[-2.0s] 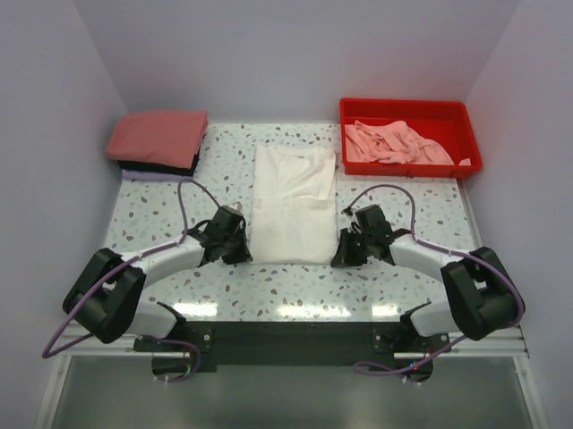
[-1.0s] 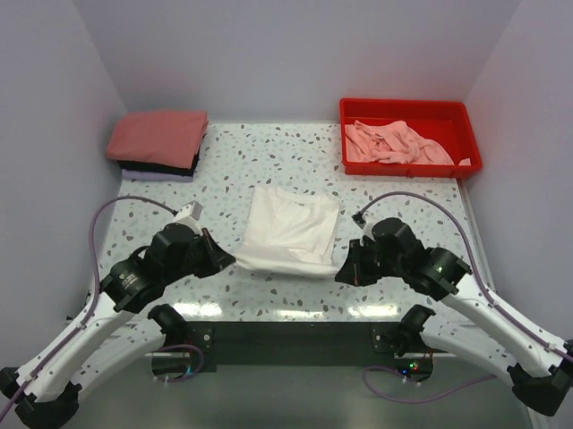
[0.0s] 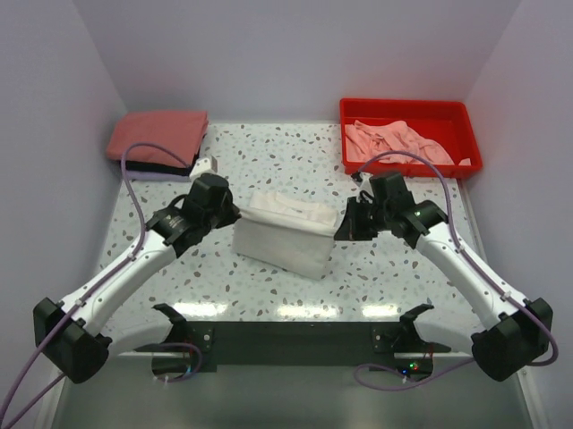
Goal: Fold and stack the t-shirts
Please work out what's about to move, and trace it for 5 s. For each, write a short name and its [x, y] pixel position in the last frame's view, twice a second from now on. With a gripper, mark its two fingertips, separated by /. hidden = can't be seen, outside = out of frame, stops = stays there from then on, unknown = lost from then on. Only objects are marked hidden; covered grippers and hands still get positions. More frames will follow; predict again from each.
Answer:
white t-shirt: [286, 233] [286, 232] [285, 224] [284, 224] [283, 224] [282, 224] [279, 231] [275, 237] stops
robot's left gripper: [236, 209]/[236, 209] [244, 192]/[244, 192] [248, 185]/[248, 185] [231, 186]/[258, 176] [240, 198]/[267, 189] [246, 226]/[271, 218] [239, 241]/[263, 232] [220, 248]/[246, 239] [212, 249]/[239, 240] [223, 246]/[240, 242] [238, 234]/[240, 234]
robot's right gripper: [337, 237]/[337, 237] [336, 217]/[337, 217] [334, 207]/[334, 207] [323, 195]/[339, 199] [300, 213]/[323, 214] [288, 245]/[309, 247] [291, 254]/[312, 255] [300, 261]/[321, 260] [311, 236]/[337, 233] [319, 236]/[346, 233] [325, 240]/[352, 238]

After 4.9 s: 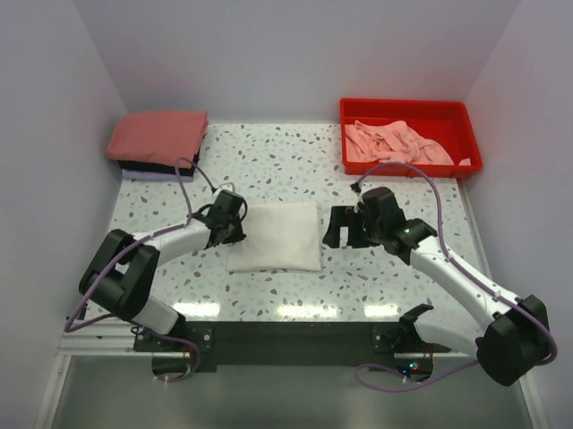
white t-shirt: [275, 237] [269, 230] [248, 205] [216, 167] [194, 139] [189, 124] [185, 111] [179, 113] [165, 135] [158, 135] [157, 135]
robot's left gripper: [236, 236]/[240, 235] [232, 222]/[232, 222] [212, 177]/[213, 177] [192, 135]/[192, 135] [179, 106]/[180, 106] [180, 95]/[180, 95] [171, 72]/[172, 72] [162, 76]/[162, 76] [136, 103]/[137, 103] [118, 115]/[127, 115] [105, 114]/[136, 110]
robot's right gripper: [324, 240]/[352, 238] [334, 235]/[363, 234] [340, 234]/[369, 232] [342, 233]/[370, 231] [343, 234]/[372, 232] [344, 235]/[372, 233] [344, 235]/[373, 233] [346, 234]/[376, 233] [350, 233]/[380, 232] [352, 230]/[382, 229] [353, 229]/[383, 229]

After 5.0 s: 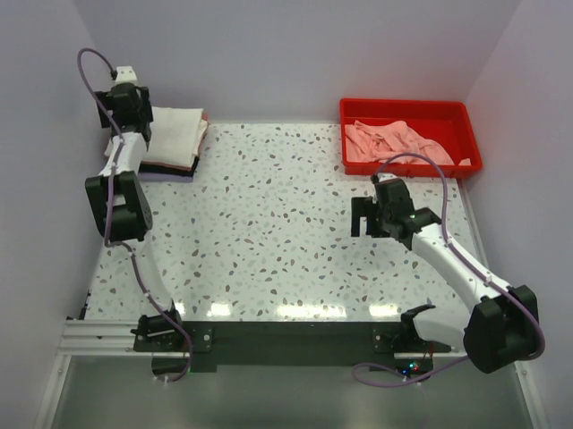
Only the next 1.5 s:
robot's left gripper: [105, 114]/[136, 110] [132, 83]/[167, 74] [189, 175]/[219, 164] [213, 242]/[244, 233]

